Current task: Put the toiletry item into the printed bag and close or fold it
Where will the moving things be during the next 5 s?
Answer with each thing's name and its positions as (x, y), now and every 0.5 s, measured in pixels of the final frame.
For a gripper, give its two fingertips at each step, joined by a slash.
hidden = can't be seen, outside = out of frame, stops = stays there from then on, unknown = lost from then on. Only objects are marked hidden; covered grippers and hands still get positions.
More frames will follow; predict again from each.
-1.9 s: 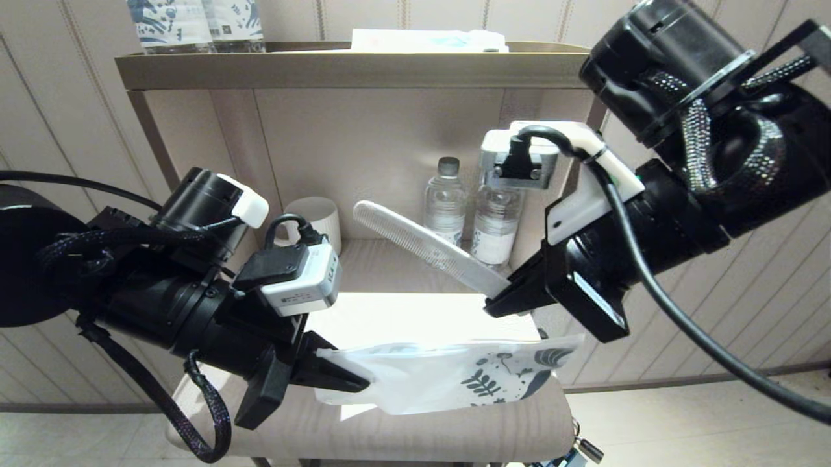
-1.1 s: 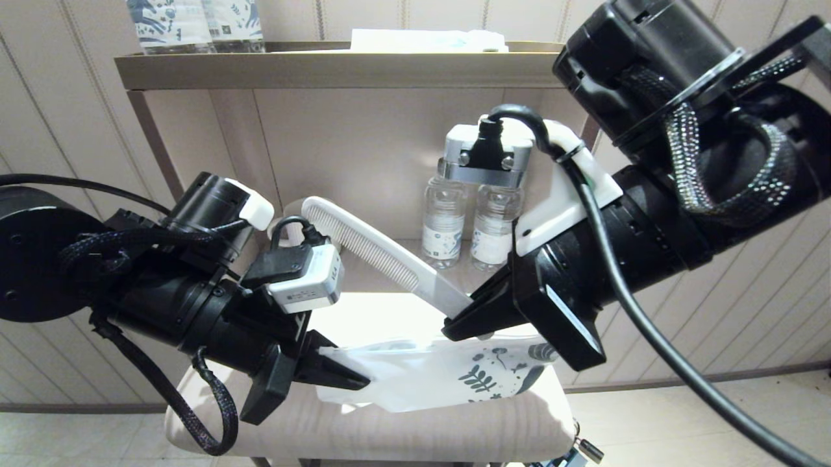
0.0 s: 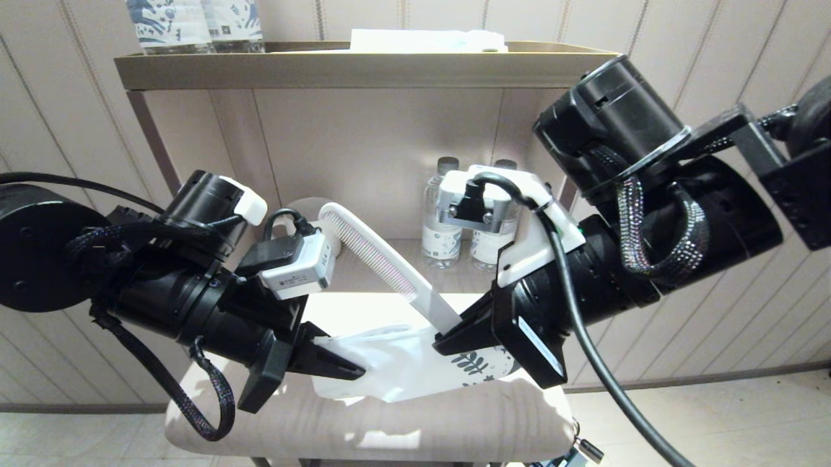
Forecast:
white comb: (393, 270) (399, 232) (394, 231) (398, 251) (405, 258) (416, 281) (427, 304) (434, 303) (440, 298) (444, 288) (447, 271)
white leaf-printed bag: (418, 361) (426, 361) (428, 362) (432, 368) (432, 368) (439, 377) (447, 385) (445, 370) (441, 350) (440, 329) (441, 307)
robot's left gripper: (364, 367)/(364, 370) (364, 369)/(364, 371) (364, 369)/(364, 372) (365, 370)/(365, 372) (366, 368)/(366, 371) (364, 361)/(364, 363) (364, 351)/(364, 353) (366, 335)/(366, 337) (369, 317)/(369, 319) (379, 291)/(380, 292) (388, 274)/(388, 275)
robot's right gripper: (433, 356)/(435, 351) (436, 314)/(437, 310) (425, 309)/(426, 305) (431, 331)/(432, 327) (438, 345)/(440, 340) (454, 357)/(455, 353) (466, 389)/(467, 383) (476, 404)/(476, 398) (482, 393)/(482, 388) (485, 359)/(486, 354) (484, 337)/(485, 333)

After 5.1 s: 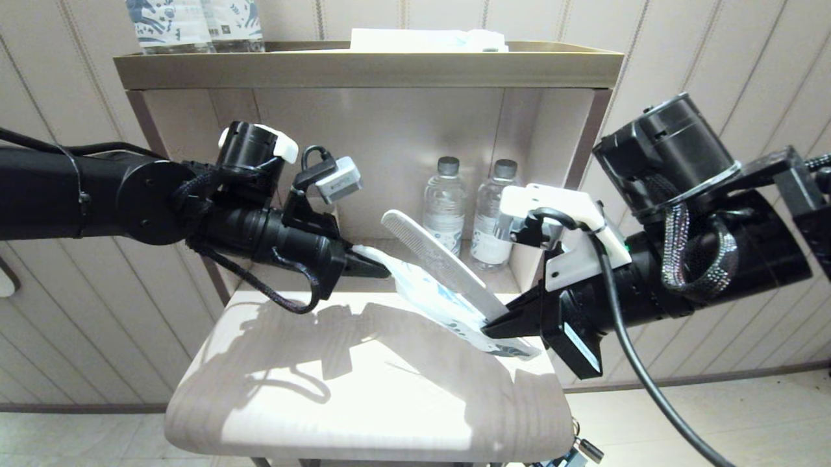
white comb: (448, 266) (452, 267) (449, 270) (440, 269) (448, 270) (461, 282) (478, 292) (504, 287) (523, 286) (522, 287) (506, 283)
white leaf-printed bag: (441, 301) (440, 296) (438, 292) (433, 291) (439, 287) (444, 285) (448, 280) (457, 279) stops
robot's left gripper: (391, 268)/(392, 269) (394, 263)/(395, 264) (395, 261)/(396, 263) (399, 263)/(400, 264) (398, 259)/(399, 260) (401, 255)/(402, 256) (399, 253)/(400, 254) (401, 252)/(402, 254) (405, 259)/(406, 261) (404, 262)/(406, 263) (413, 267)/(414, 269)
robot's right gripper: (484, 335)/(485, 331) (488, 332)/(489, 328) (487, 331)/(488, 327) (471, 322)/(473, 318) (488, 320)/(489, 316) (507, 331)/(508, 327) (530, 344)/(531, 340) (559, 325)/(560, 321) (593, 331)/(593, 326) (586, 330)/(587, 325) (567, 316)/(568, 312)

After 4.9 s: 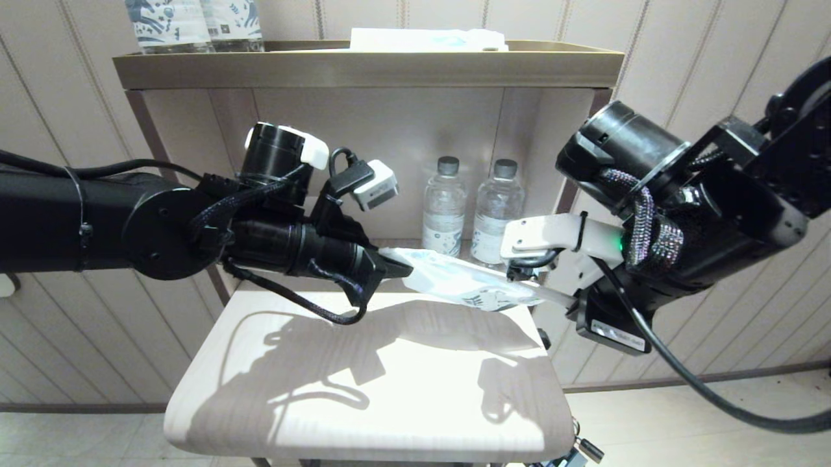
white comb: (506, 283) (501, 288) (496, 293) (490, 297) (489, 292) (495, 282) (501, 281) (504, 280) (507, 281) (508, 285) (509, 289)
robot's left gripper: (411, 266)/(412, 267) (415, 273)/(416, 275) (413, 274)/(414, 276) (412, 274)/(413, 275) (412, 268)/(413, 270) (408, 251)/(409, 252) (408, 251)/(409, 251) (411, 241)/(412, 242) (411, 243)/(412, 243) (406, 239)/(407, 239) (397, 238)/(399, 238)
robot's right gripper: (570, 318)/(570, 314) (555, 312)/(555, 308) (555, 312)/(555, 308) (550, 325)/(554, 294) (544, 324)/(554, 263) (546, 319)/(562, 246) (559, 311)/(578, 235) (570, 308)/(591, 232) (590, 312)/(612, 241) (579, 366)/(600, 299) (558, 371)/(583, 305)

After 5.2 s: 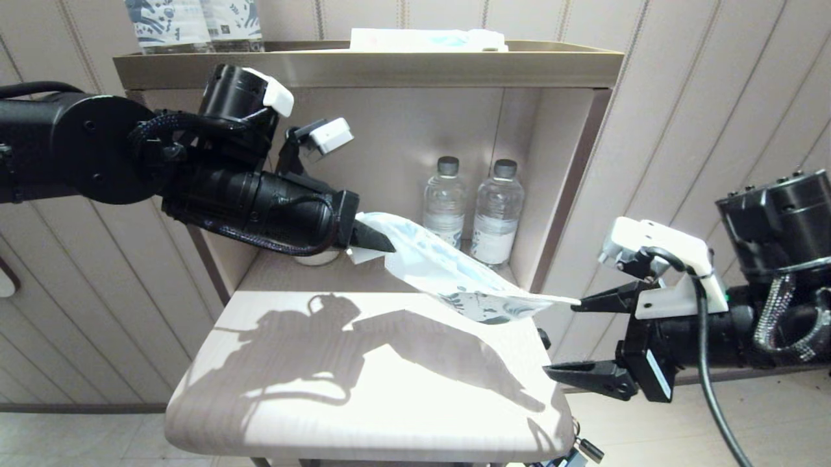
white leaf-printed bag: (449, 270) (446, 293) (443, 315) (438, 328) (427, 298) (431, 314) (417, 290) (399, 293) (391, 307) (393, 326) (408, 337)
robot's left gripper: (395, 244)/(396, 244) (387, 297)/(388, 297) (375, 340)/(376, 340) (375, 313)/(377, 313) (375, 297)/(376, 297) (376, 328)/(377, 329) (375, 306)/(376, 306) (360, 311)/(362, 311) (351, 337)/(352, 339) (339, 342)/(340, 344) (341, 350)/(341, 352)
robot's right gripper: (545, 374)/(573, 308) (532, 368)/(561, 303) (531, 357)/(558, 293) (533, 353)/(561, 290) (534, 351)/(562, 289) (531, 347)/(559, 288) (530, 344)/(559, 287) (532, 337)/(555, 283) (534, 337)/(556, 283) (538, 337)/(560, 279) (549, 352)/(567, 287)

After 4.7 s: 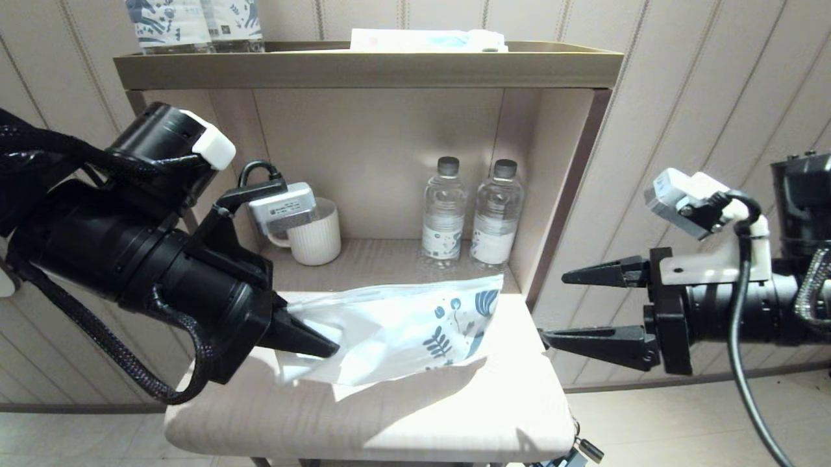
white leaf-printed bag: (393, 332) (417, 338) (452, 333) (476, 324) (471, 330) (470, 333) (471, 333) (479, 329) (497, 316) (514, 314) (528, 328)
robot's left gripper: (336, 345)/(337, 347) (344, 337)/(344, 340) (382, 327)/(383, 329) (405, 324)/(405, 327) (406, 331)/(407, 333) (406, 333)/(407, 335) (406, 333)/(406, 336) (406, 333)/(407, 335) (424, 324)/(424, 326) (444, 320)/(445, 322) (458, 332)/(459, 334)
robot's right gripper: (544, 341)/(563, 280) (550, 354)/(568, 288) (568, 336)/(580, 262) (563, 274)/(569, 219) (494, 281)/(508, 221) (486, 282)/(501, 219) (459, 239)/(460, 236) (428, 259)/(428, 257) (431, 253)/(432, 251) (446, 184)/(446, 182) (453, 198)/(454, 197)

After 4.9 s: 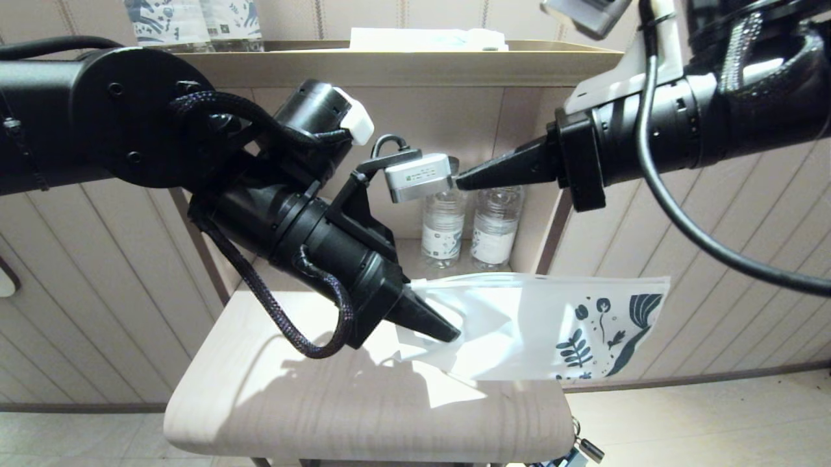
white leaf-printed bag: (530, 327) (525, 329) (521, 331) (529, 330) (524, 319) (502, 312) (491, 304) (488, 304) (488, 304) (488, 307) (497, 310)
robot's left gripper: (458, 332)/(459, 334) (456, 335)/(457, 337) (451, 336)/(452, 338) (455, 338)/(456, 340) (455, 329)/(456, 331) (445, 322)/(446, 325) (438, 315)/(439, 317) stops
robot's right gripper: (455, 184)/(456, 183) (495, 222)/(495, 221) (543, 244)/(545, 210) (491, 269)/(485, 219) (472, 276)/(460, 228) (510, 338)/(480, 261) (536, 354)/(506, 270) (536, 339)/(516, 272) (542, 350)/(518, 275) (534, 336)/(520, 282) (527, 312)/(526, 308)

